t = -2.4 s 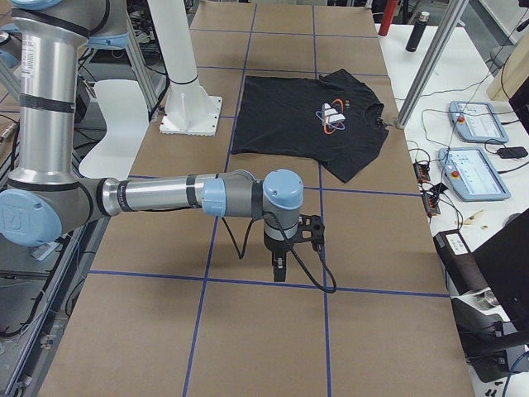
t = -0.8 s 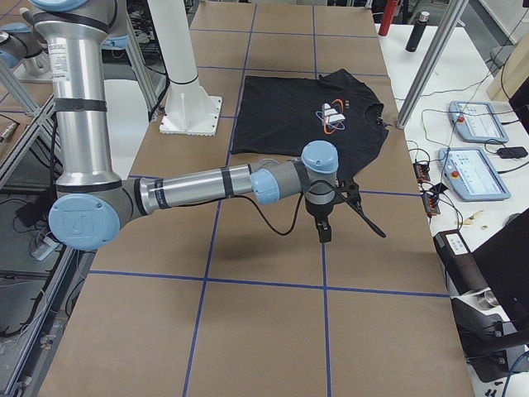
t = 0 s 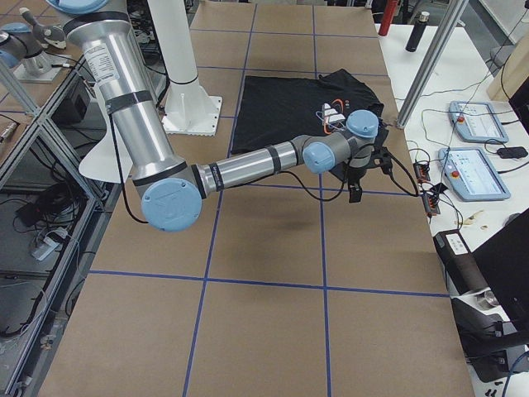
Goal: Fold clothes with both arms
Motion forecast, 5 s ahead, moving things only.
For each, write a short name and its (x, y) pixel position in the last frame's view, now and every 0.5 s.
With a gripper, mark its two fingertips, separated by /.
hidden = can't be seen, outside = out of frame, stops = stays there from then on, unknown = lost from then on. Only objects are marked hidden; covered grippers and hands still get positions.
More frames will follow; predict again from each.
robot's left gripper: outside/(326, 0) (330, 7)/(324, 13) (330, 10)/(323, 15) stops
robot's right gripper: (347, 180)/(352, 201) (353, 165)/(354, 184) (350, 161)/(350, 178) (346, 166)/(346, 181) (345, 170)/(347, 184) (346, 172)/(348, 184) (346, 175)/(348, 182) (347, 176)/(348, 181) (348, 177)/(348, 177) (352, 164)/(352, 164) (355, 143)/(356, 143)

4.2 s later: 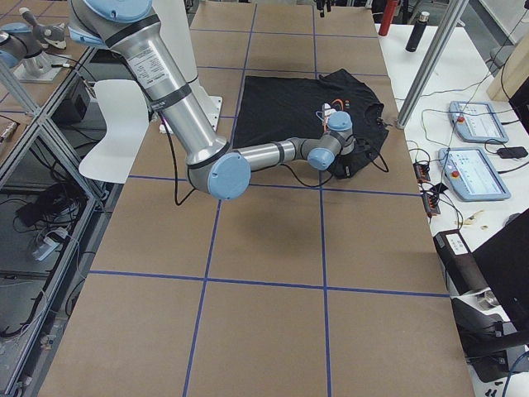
robot's left gripper: (328, 12)/(322, 17) (328, 12)/(322, 17) (328, 12)/(322, 17) (329, 12)/(322, 17) (329, 12)/(322, 17) (330, 13)/(323, 19) (336, 29)/(329, 34) (344, 46)/(342, 52) (344, 56)/(344, 63) (345, 58)/(346, 66) (344, 64)/(344, 71)
robot's right gripper: (348, 175)/(348, 175) (353, 157)/(353, 158) (355, 138)/(355, 139) (350, 130)/(350, 130) (344, 129)/(344, 129) (346, 124)/(347, 132) (351, 123)/(354, 137) (349, 141)/(354, 156) (347, 159)/(354, 176) stops

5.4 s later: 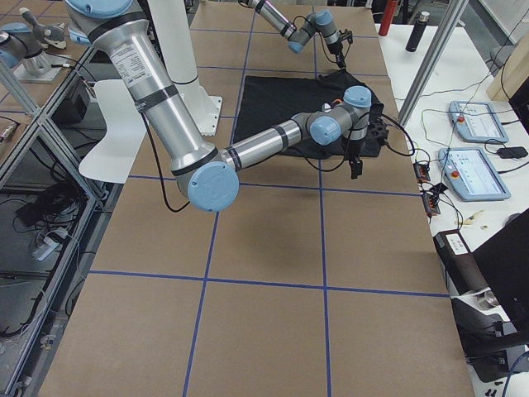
robot's left gripper: (344, 67)/(344, 72) (344, 68)/(344, 71) (343, 68)/(343, 71) (343, 69)/(343, 71) (344, 70)/(344, 70) (350, 72)/(350, 72) (349, 84)/(349, 84) (345, 93)/(345, 93) (346, 94)/(348, 95) (338, 88)/(341, 93) (315, 76)/(315, 80)
robot's right gripper: (347, 161)/(354, 178) (347, 160)/(354, 177) (347, 159)/(354, 176) (347, 159)/(353, 176) (347, 159)/(353, 176) (347, 159)/(353, 176) (347, 158)/(353, 175) (347, 159)/(353, 176) (346, 159)/(353, 176) (344, 157)/(349, 174) (317, 146)/(318, 164)

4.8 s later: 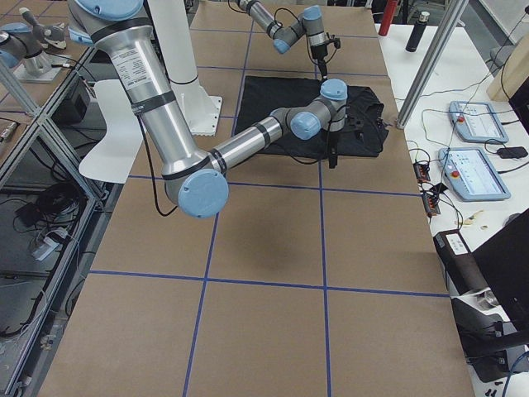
robot's left gripper: (323, 79)/(324, 83) (294, 70)/(293, 73) (266, 71)/(265, 76) (253, 72)/(253, 79) (251, 71)/(250, 79) (250, 75)/(249, 80) stops
robot's right gripper: (329, 149)/(331, 167) (288, 143)/(287, 160) (257, 139)/(255, 156) (246, 139)/(243, 155) stops

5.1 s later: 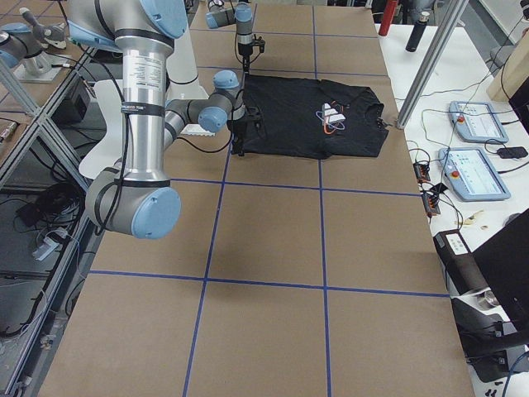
black printed T-shirt: (309, 118) (309, 118) (308, 117) (308, 117) (308, 117) (308, 117) (308, 117) (308, 117) (306, 116) (297, 115) (281, 116)
robot's left gripper: (247, 77)/(247, 77) (247, 76)/(247, 77) (247, 76)/(247, 76) (247, 75)/(247, 76) (247, 75)/(247, 75) (247, 75)/(247, 75) (247, 75)/(247, 75) (247, 75)/(247, 75) (247, 74)/(247, 74) (242, 63)/(242, 64) (232, 53)/(231, 53)
robot's right gripper: (245, 139)/(242, 156) (241, 141)/(239, 157) (242, 138)/(239, 154) (238, 140)/(236, 153) (240, 143)/(239, 154) (240, 145)/(239, 154) (240, 147)/(239, 151) (240, 147)/(239, 151) (238, 147)/(238, 147) (235, 141)/(235, 142) (206, 130)/(206, 130)

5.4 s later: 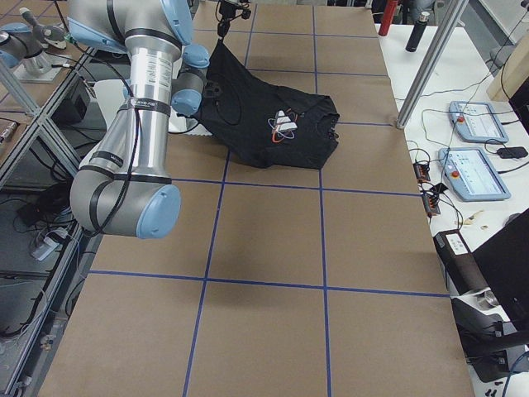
black printed T-shirt: (264, 117) (274, 121) (284, 125) (290, 126) (293, 126) (295, 125) (296, 126) (298, 126) (299, 127) stops
robot's left gripper: (220, 45)/(220, 45) (241, 58)/(241, 58) (278, 59)/(278, 59) (301, 57)/(301, 58) (317, 65)/(317, 65) (327, 74)/(327, 74) (332, 80)/(332, 80) (333, 85)/(333, 86) (333, 86)/(333, 86) (334, 87)/(334, 87) (339, 80)/(340, 84)
robot's right gripper: (188, 116)/(188, 116) (221, 126)/(221, 126) (257, 139)/(257, 139) (278, 144)/(278, 144) (292, 149)/(292, 149) (304, 151)/(304, 151) (311, 160)/(311, 161) (315, 165)/(315, 166) (315, 168)/(315, 168) (316, 171)/(316, 172) (323, 168)/(322, 175)

